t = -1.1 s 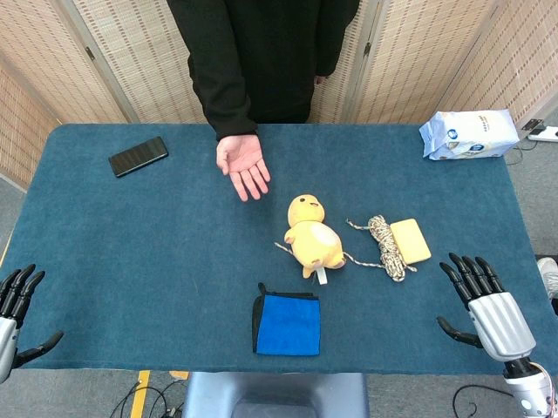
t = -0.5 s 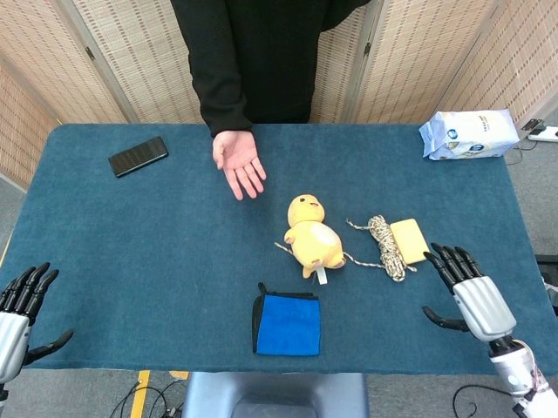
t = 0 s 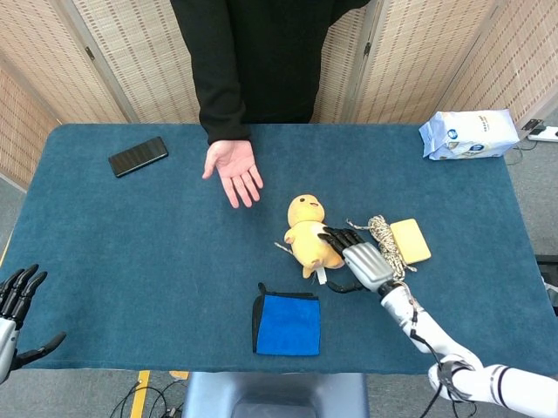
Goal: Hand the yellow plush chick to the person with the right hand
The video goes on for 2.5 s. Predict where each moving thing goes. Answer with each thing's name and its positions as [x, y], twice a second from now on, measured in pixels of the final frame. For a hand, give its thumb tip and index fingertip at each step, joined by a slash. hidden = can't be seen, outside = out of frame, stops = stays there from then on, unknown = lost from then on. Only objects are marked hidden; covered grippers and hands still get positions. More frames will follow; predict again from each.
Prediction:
yellow plush chick: [313, 238] [307, 232] [295, 215] [268, 191] [261, 193] [261, 192]
right robot hand: [327, 282]/[318, 235] [314, 264]/[307, 221] [303, 241]/[297, 201] [281, 222]/[275, 177] [293, 237]/[286, 179] [385, 287]/[384, 232]
person's hand: [204, 178]/[236, 207] [208, 184]/[240, 213] [214, 190]/[245, 218] [228, 190]/[255, 219] [242, 176]/[253, 215] [245, 172]/[254, 212]

